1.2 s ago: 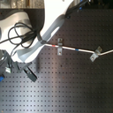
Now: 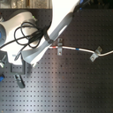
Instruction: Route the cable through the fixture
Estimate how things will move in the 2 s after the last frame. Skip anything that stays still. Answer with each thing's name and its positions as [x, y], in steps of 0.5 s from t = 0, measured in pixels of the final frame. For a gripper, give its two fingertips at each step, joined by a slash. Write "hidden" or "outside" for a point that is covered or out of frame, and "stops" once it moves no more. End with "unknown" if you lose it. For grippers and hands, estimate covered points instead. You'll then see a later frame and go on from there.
robot gripper: [30, 46]/[30, 43] [29, 45]/[30, 43] [28, 44]/[30, 42] [29, 43]/[31, 42] [30, 42]/[32, 41]

